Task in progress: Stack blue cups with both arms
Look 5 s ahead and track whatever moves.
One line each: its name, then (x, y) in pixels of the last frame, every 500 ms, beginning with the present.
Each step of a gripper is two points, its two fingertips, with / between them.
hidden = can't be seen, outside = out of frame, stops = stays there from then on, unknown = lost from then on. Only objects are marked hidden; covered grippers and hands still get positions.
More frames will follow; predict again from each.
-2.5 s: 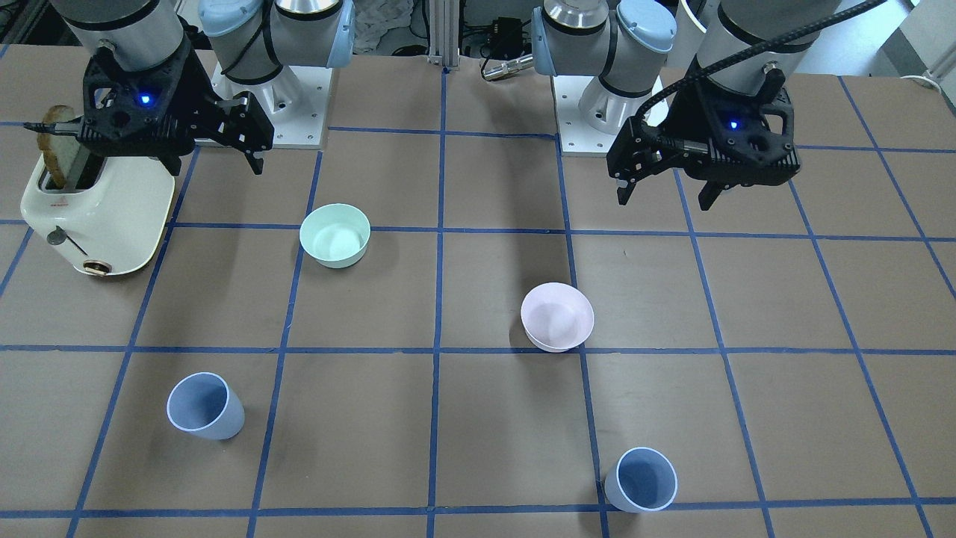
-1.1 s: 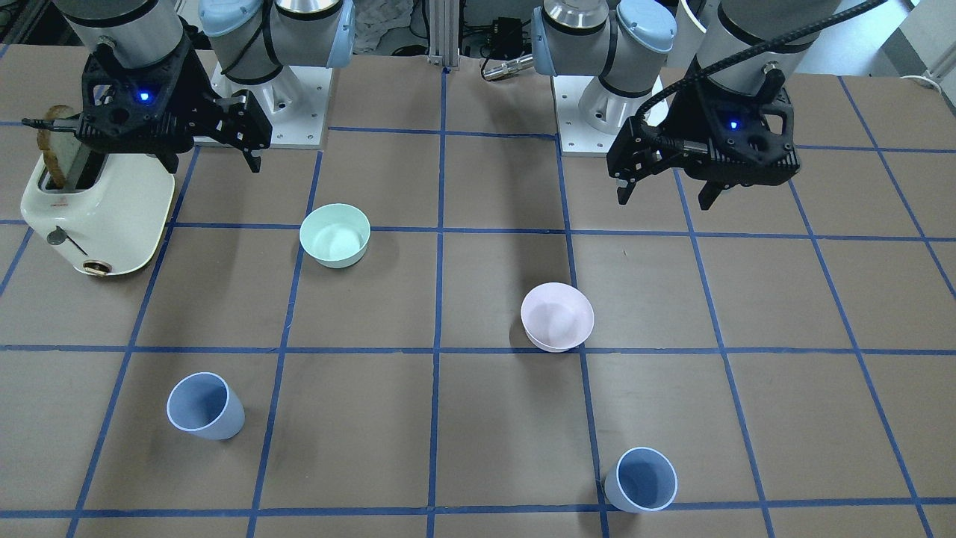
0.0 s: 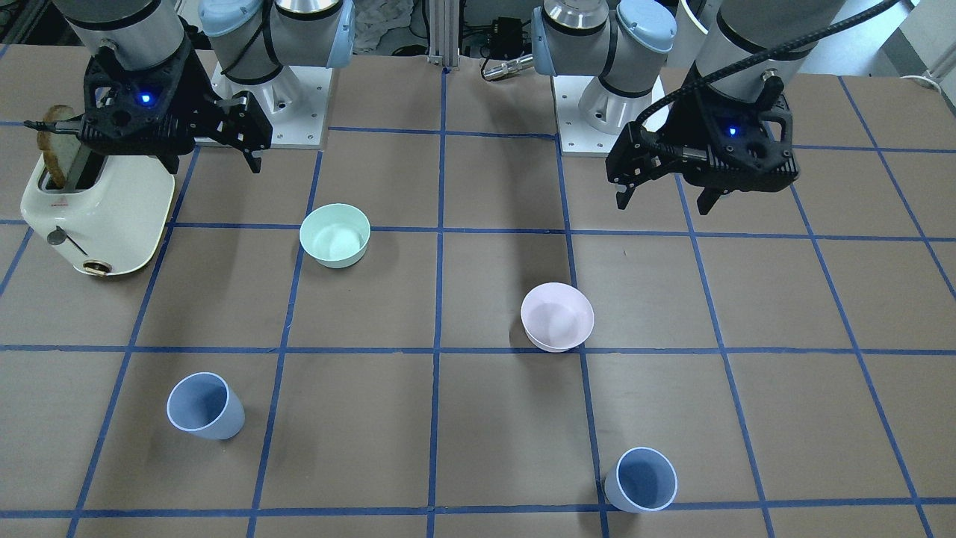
blue cup: (641, 480) (641, 480) (641, 480) (641, 480) (641, 480) (641, 480) hidden hidden (517, 386) (495, 362) (456, 319)
robot's left gripper: (693, 210)/(620, 205) (694, 217)/(620, 212) (690, 294)/(617, 290) (685, 430)/(612, 426) (654, 470)/(586, 465) (640, 466)/(583, 460) (622, 467)/(591, 464) (611, 462)/(608, 462) (544, 413)/(541, 413) (454, 344)/(451, 344) (428, 318)/(426, 318)
robot's right gripper: (255, 169)/(180, 170) (255, 169)/(180, 169) (253, 180)/(179, 181) (214, 255)/(139, 260) (172, 354)/(97, 365) (165, 401)/(91, 411) (178, 405)/(108, 414) (190, 410)/(123, 416) (204, 414)/(140, 419) (198, 415)/(155, 418) (182, 409)/(178, 409)

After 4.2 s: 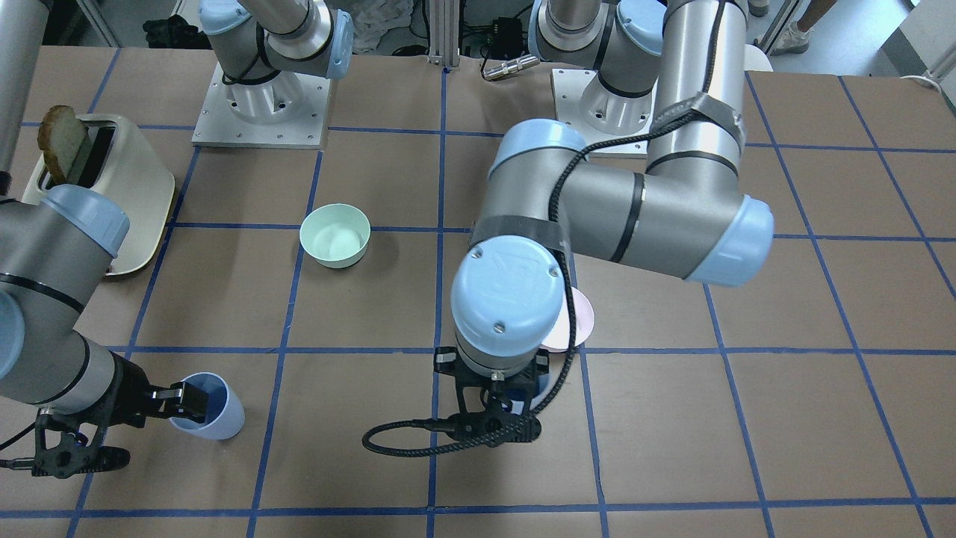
blue cup: (206, 405) (206, 405) (203, 402) (197, 398) (217, 377) (294, 322) (369, 270) (420, 264) (428, 267) (432, 272) (433, 278)
blue cup: (517, 386) (475, 339) (451, 316) (440, 309) (433, 305) stops
robot's left gripper: (489, 374)/(486, 374) (439, 327)/(437, 327) (424, 312)/(421, 313) (414, 306)/(411, 307) (431, 307)/(393, 314) (501, 293)/(430, 302) (589, 218)/(513, 220) (624, 191)/(553, 190) (644, 217)/(573, 214) (655, 227)/(583, 225) (652, 227)/(580, 225)
robot's right gripper: (204, 415)/(145, 420) (188, 412)/(172, 414) (173, 407)/(170, 407) (165, 399)/(162, 400) (169, 394)/(166, 394) (230, 340)/(227, 340) (340, 272)/(336, 272) (391, 260)/(388, 260) (405, 266)/(402, 266) stops

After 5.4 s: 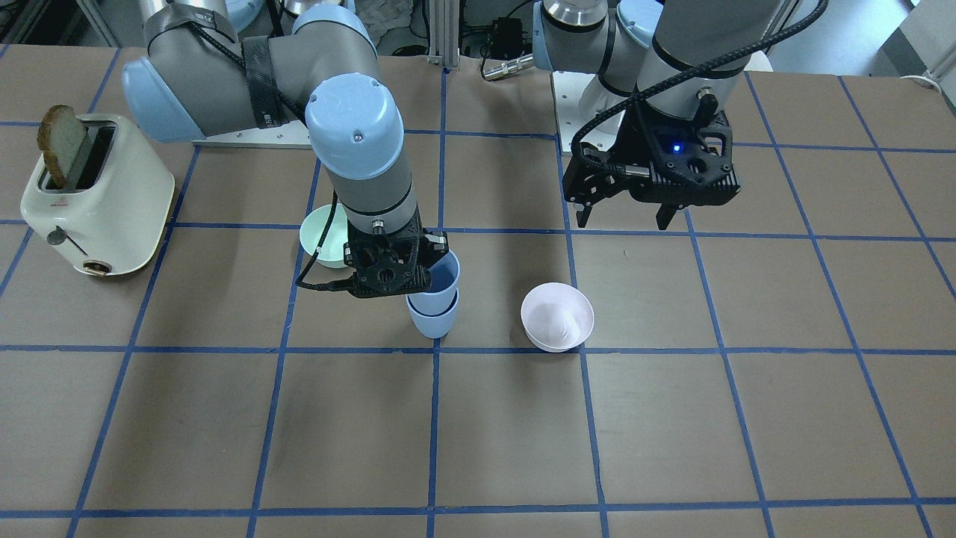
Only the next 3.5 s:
robot's right gripper: (407, 275)/(404, 276) (425, 272)/(375, 278) (364, 255)/(295, 256) (278, 207)/(201, 206) (241, 185)/(163, 178) (244, 171)/(168, 165) stops

